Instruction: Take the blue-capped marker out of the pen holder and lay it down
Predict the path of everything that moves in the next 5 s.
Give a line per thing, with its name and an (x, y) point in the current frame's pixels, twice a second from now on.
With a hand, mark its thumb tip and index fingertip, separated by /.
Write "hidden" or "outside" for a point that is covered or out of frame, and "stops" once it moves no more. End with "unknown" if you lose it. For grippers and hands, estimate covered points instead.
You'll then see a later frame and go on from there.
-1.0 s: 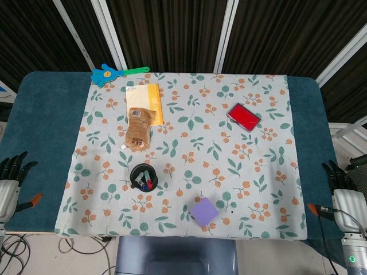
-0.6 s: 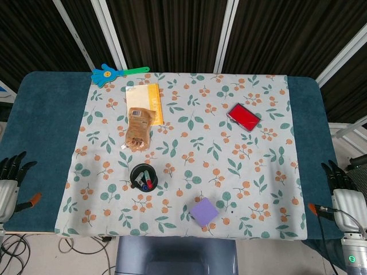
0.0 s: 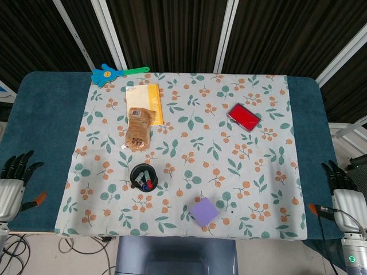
blue-capped marker: (142, 184) (142, 184) (142, 184) (142, 184) (142, 184) (142, 184) (143, 183) (142, 183) (140, 180) (124, 161) (106, 155)
left robot hand: (46, 192)/(44, 163) (82, 191)/(83, 165) (123, 192)/(129, 170) (135, 191)/(139, 174) (140, 190)/(144, 178) (143, 190)/(146, 182) (144, 190)/(147, 183) (143, 190)/(146, 183) (140, 186)/(142, 180) (122, 170)/(123, 163) (104, 162)/(104, 156)

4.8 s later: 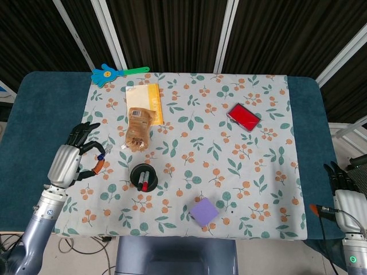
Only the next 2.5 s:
blue-capped marker: (105, 152) (107, 159) (114, 165) (123, 170) (133, 180) (133, 180)
left robot hand: (103, 160)/(103, 154) (105, 165)/(106, 159) (111, 170)/(113, 164) (118, 176)/(122, 167) (97, 190)/(104, 162) (52, 191)/(49, 160)

